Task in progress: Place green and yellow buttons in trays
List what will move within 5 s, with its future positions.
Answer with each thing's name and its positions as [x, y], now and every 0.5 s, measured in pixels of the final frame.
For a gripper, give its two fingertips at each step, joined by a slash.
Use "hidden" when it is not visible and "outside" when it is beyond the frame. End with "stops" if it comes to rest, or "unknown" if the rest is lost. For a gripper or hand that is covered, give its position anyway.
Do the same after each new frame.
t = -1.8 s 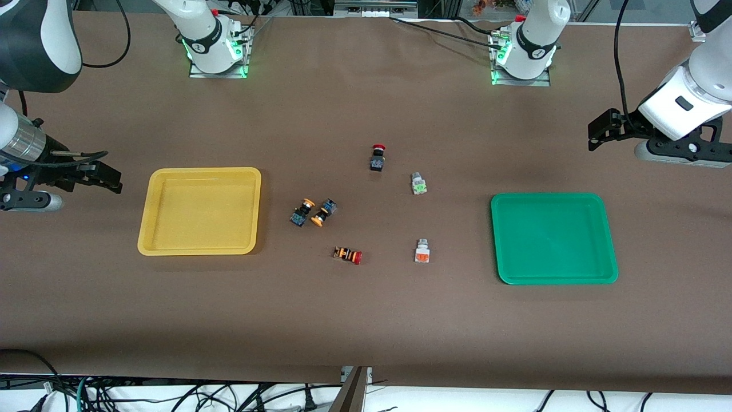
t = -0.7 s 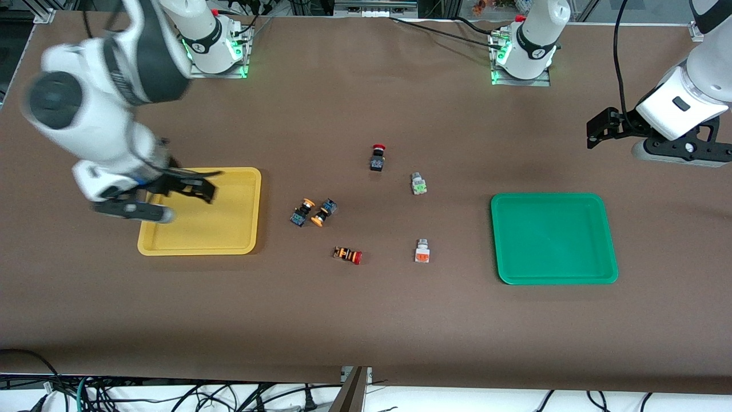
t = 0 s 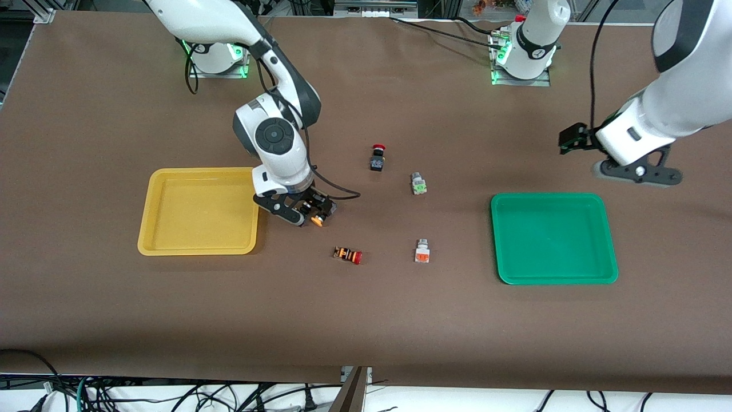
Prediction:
yellow-capped black button: [302, 212] [302, 212] [302, 212] [302, 212] [298, 213] [243, 217] [194, 217] stops
robot's left gripper: [564, 150]/[607, 156] [485, 190]/[521, 191] [431, 198]/[462, 194] [404, 186]/[433, 181] [403, 182]/[421, 179] [417, 183]/[429, 181] [490, 193]/[504, 194] [533, 206]/[545, 212] [529, 210]/[549, 225] [481, 213]/[511, 231] [462, 226]/[494, 232]
robot's right gripper: [294, 197]/[321, 211] [281, 208]/[305, 225] [286, 210]/[307, 229] [293, 216]/[307, 229] [292, 223]/[301, 232] [241, 228]/[253, 235] [186, 230]/[199, 233] [188, 221]/[201, 224] [173, 222]/[203, 229] [239, 212]/[265, 228] [279, 211]/[299, 232]

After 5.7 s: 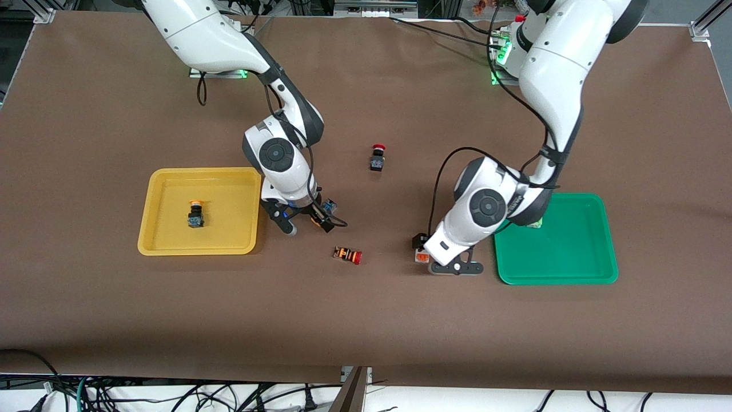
yellow-capped black button: [324, 213] [324, 213] [322, 217] [285, 222] [262, 220] [241, 217] [225, 215] stops
white and orange button: [422, 252] hidden hidden hidden hidden hidden [550, 244] stops
robot's left gripper: [419, 248]/[450, 249] [409, 249]/[437, 250] [415, 250]/[428, 251] [460, 250]/[474, 250] [547, 241]/[562, 246] [545, 239]/[559, 247] [553, 229]/[588, 245] [592, 184]/[638, 195] [612, 167]/[661, 168] [606, 151]/[654, 152] [605, 150]/[653, 151]
robot's right gripper: [308, 207]/[326, 228] [314, 208]/[330, 228] [316, 219]/[322, 226] [280, 226]/[287, 233] [230, 229]/[240, 234] [215, 224]/[225, 227] [212, 222]/[230, 226] [165, 230]/[197, 237] [124, 228]/[160, 236] [73, 188]/[113, 198] [82, 178]/[121, 188]

